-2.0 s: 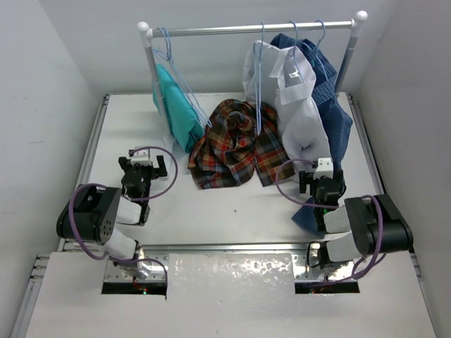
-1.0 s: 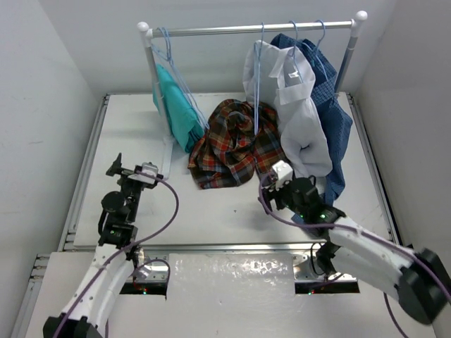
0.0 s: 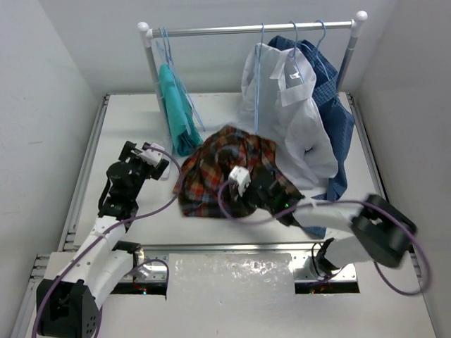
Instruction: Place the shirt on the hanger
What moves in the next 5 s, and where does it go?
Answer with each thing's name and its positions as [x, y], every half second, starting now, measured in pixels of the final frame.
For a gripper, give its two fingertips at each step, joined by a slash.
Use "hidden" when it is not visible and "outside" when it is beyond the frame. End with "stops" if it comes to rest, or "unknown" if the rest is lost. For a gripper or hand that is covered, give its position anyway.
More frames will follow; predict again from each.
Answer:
red plaid shirt: [231, 176] [220, 204] [220, 204] [211, 148] [218, 162] [223, 177] [219, 183] [219, 185] [219, 185] [217, 186] [215, 187]
light blue wire hanger: [258, 83] [268, 82] [272, 82] stops
robot's left gripper: [138, 146]/[159, 156] [191, 152]/[201, 171] [206, 182]/[206, 182] [194, 115]/[194, 115] [190, 120]/[192, 123] [192, 131]/[206, 158] [214, 128]/[222, 157] [209, 128]/[215, 159] [231, 151]/[231, 152] [191, 168]/[191, 168] [189, 168]/[189, 168]
robot's right gripper: [233, 199]/[233, 199] [254, 191]/[267, 177] [260, 190]/[274, 185] [262, 138]/[262, 138] [273, 107]/[273, 107] [236, 137]/[236, 137] [217, 146]/[217, 146] [239, 144]/[239, 144] [232, 151]/[236, 145] [263, 183]/[272, 177] [264, 207]/[275, 204]

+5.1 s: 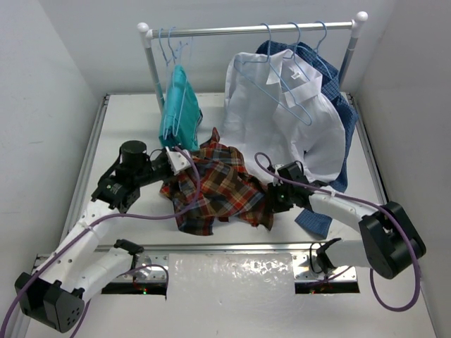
red plaid shirt: [215, 187] [207, 187] [206, 191] [206, 191] [206, 190] [206, 190] [206, 188] stops
robot's left gripper: [188, 163]/[188, 164] [178, 120]/[196, 146] [160, 116]/[185, 131] [160, 125]/[184, 139] [183, 137]/[199, 154] [196, 156]/[208, 175] [195, 158]/[206, 178] [198, 148]/[211, 172] [199, 154]/[216, 175] [201, 171]/[201, 171] [198, 170]/[198, 170]
robot's right gripper: [266, 210]/[267, 210] [243, 172]/[243, 172] [198, 210]/[206, 190] [231, 188]/[233, 182] [253, 191]/[265, 180] [233, 199]/[239, 179] [227, 177]/[227, 177] [228, 160]/[228, 160] [225, 152]/[225, 152] [225, 162]/[233, 158] [235, 191]/[249, 180]

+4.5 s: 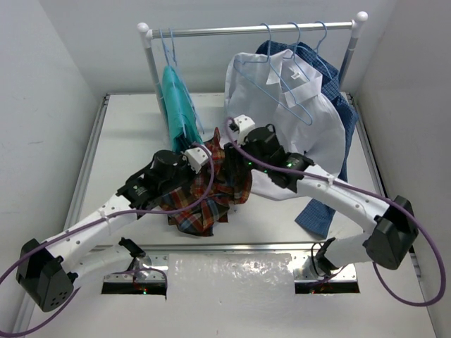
light blue wire hanger: [272, 81] [272, 81] [272, 81] [272, 81] [272, 81] [272, 81] [269, 81] [271, 67] [274, 91] [274, 133] [272, 168]
robot's left gripper: [200, 170]/[200, 170] [198, 170]/[198, 170] [197, 167]/[197, 167] [208, 148]/[208, 148] [205, 156]/[205, 156] [205, 156]/[205, 156] [204, 156]/[204, 156] [204, 157]/[204, 157] [205, 155]/[205, 155] [209, 155]/[209, 155] [212, 151]/[212, 151]
robot's right gripper: [225, 163]/[236, 157] [235, 192]/[248, 180] [242, 185]/[242, 185] [256, 157]/[267, 149] [261, 100]/[281, 83] [271, 70]/[287, 63] [268, 77]/[269, 77] [271, 70]/[271, 70] [277, 88]/[277, 88] [286, 159]/[286, 159] [276, 180]/[276, 180]

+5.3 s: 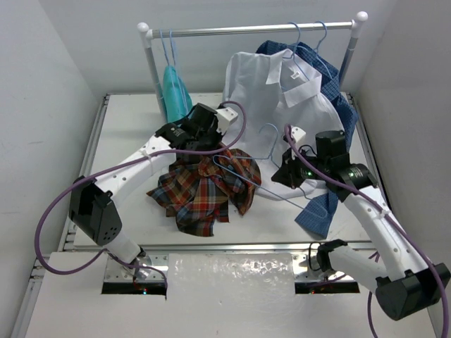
light blue wire hanger: [269, 173] [264, 164] [269, 159] [258, 174] [252, 182] [246, 185] [245, 185] [240, 178] [231, 156] stops
robot's left gripper: [213, 148]/[213, 148] [216, 144]/[216, 144] [220, 142]/[220, 142] [241, 156]/[241, 156] [244, 167]/[246, 171] [217, 156]/[220, 177] [232, 165]/[230, 186] [233, 175]/[233, 175] [223, 163]/[223, 163] stops
robot's right gripper: [273, 177]/[273, 177] [273, 163]/[273, 163] [289, 154]/[289, 154] [267, 167]/[267, 167] [259, 176]/[259, 176] [253, 183]/[253, 183] [254, 184]/[254, 184] [248, 176]/[255, 167] [268, 131]/[290, 122] [264, 188]/[276, 187] [252, 190]/[263, 189]

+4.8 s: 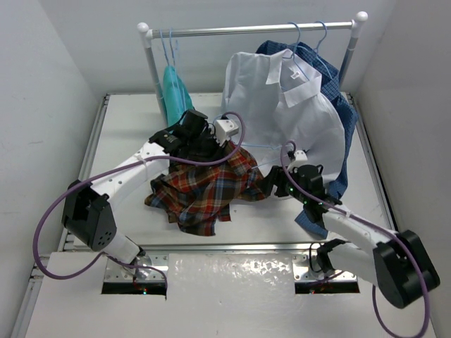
red plaid shirt: [206, 186] [211, 183] [216, 179] [215, 178] [214, 183] [216, 186] [220, 188] [221, 189] [221, 190] [224, 191] [231, 193]
light blue wire hanger: [231, 156] [229, 152] [227, 148] [227, 148] [228, 152] [232, 156] [236, 161] [239, 164] [241, 166] [245, 167] [253, 167]
robot's left gripper: [224, 162]/[224, 162] [223, 160]/[223, 160] [213, 147]/[213, 147] [207, 140]/[207, 140] [215, 148]/[215, 148] [226, 162]/[226, 162] [232, 168]/[232, 168] [232, 169]/[232, 169] [232, 174]/[232, 174] [233, 168]/[233, 168] [219, 160]/[220, 165]
robot's right gripper: [258, 182]/[272, 181] [256, 186]/[256, 186] [286, 152]/[286, 152] [298, 148]/[298, 148] [238, 178]/[241, 175] [259, 156]/[261, 152] [248, 169]/[250, 163] [254, 170]/[257, 162] [250, 171]/[253, 162] [248, 170]/[248, 170] [267, 172]/[267, 172]

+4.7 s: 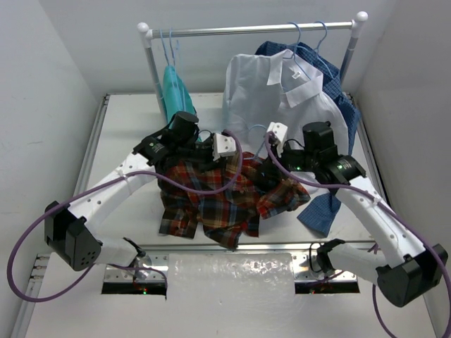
red plaid shirt: [227, 192] [235, 194] [243, 196] [243, 195] [241, 196] [239, 197] [235, 189] [234, 187] [234, 183] [235, 177] [236, 171]
light blue wire hanger: [249, 168] [256, 167] [262, 166] [259, 164] [258, 165] [253, 164] [246, 149] [243, 147] [241, 144] [240, 137] [242, 129]
robot's left gripper: [227, 163]/[228, 164] [219, 162]/[219, 163] [224, 141]/[226, 164] [246, 122]/[246, 148] [256, 138]/[255, 147] [253, 143]/[253, 143] [238, 127]/[238, 127] [236, 127]/[236, 127] [230, 129]/[230, 129] [233, 113]/[233, 113] [235, 103]/[235, 103]
robot's right gripper: [259, 168]/[259, 168] [271, 167]/[271, 167] [275, 164]/[275, 164] [269, 160]/[269, 160] [264, 164]/[264, 164] [259, 172]/[266, 159] [296, 152]/[318, 140] [303, 172]/[307, 171] [311, 150]/[312, 150] [324, 137]/[352, 133] [308, 122]/[326, 119]

